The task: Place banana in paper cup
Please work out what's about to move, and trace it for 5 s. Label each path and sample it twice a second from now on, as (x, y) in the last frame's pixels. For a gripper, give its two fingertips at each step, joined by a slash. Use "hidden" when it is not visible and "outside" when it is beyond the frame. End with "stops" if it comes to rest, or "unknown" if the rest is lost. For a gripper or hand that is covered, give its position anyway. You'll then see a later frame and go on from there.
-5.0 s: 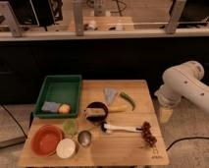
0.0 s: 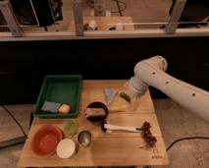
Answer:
robot's right gripper: (133, 110)/(126, 89) (131, 110)/(123, 89) (128, 108)/(120, 87) (125, 107)/(117, 88) (120, 106)/(113, 87) (123, 106)/(116, 87) (120, 105)/(112, 87) (120, 107)/(113, 88) (120, 110)/(112, 92) (121, 113)/(113, 94) (121, 114)/(114, 96)

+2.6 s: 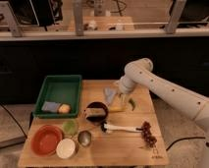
small yellow banana: (117, 109) (117, 109) (117, 109) (117, 109) (117, 109) (117, 109) (115, 109) (113, 108) (112, 108) (110, 108) (108, 107)
robot's right gripper: (123, 106)/(115, 87) (121, 105)/(113, 87) (121, 108)/(113, 89) (120, 111)/(112, 92) (121, 113)/(114, 95) (121, 114)/(114, 97) (120, 116)/(113, 99) (120, 119)/(112, 101) (118, 115)/(114, 106) (117, 111)/(117, 110) (118, 107)/(118, 105)

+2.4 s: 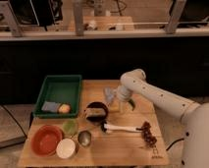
small yellow banana: (117, 109) (115, 109) (114, 108) (112, 108) (110, 108) (108, 108) (107, 107) (105, 107) (103, 107) (101, 106) (100, 106)
robot's right gripper: (121, 114)/(114, 96) (120, 116)/(113, 98) (119, 118)/(112, 101) (118, 116)/(114, 104) (117, 112)/(117, 110) (118, 107)/(118, 106) (117, 104)/(116, 103) (115, 103)/(114, 102) (108, 104)/(107, 103) (105, 105)/(104, 104) (102, 107)/(101, 106)

